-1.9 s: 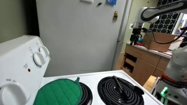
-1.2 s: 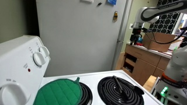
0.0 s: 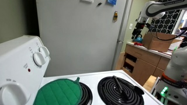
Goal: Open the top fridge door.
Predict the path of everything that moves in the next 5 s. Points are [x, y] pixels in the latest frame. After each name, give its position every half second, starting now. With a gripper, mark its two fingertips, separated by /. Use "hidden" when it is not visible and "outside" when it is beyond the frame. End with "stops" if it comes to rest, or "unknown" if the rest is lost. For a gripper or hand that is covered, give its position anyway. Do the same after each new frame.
gripper: [136, 39]/[133, 39] [136, 37]/[133, 37] [130, 35]/[129, 34] [126, 34]/[128, 32] [123, 32]/[126, 31] [122, 32]/[123, 32] [121, 33]/[122, 32] stops

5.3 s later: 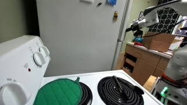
top fridge door: [126, 20] [129, 19] [130, 19] [130, 19] stops
gripper: [122, 33]/[122, 33] [126, 34]/[127, 33] [128, 34]/[129, 34] [129, 34]/[130, 34] [129, 34]/[131, 34] [130, 33]/[132, 33] [130, 33]/[132, 33] [131, 33]/[133, 33] [134, 33]/[137, 33] [135, 32]/[138, 33] [141, 29]/[144, 30]

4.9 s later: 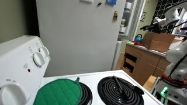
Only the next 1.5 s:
gripper: [140, 29]/[143, 30] [141, 28]/[144, 29] [150, 24]/[155, 25] [155, 20]/[162, 20]

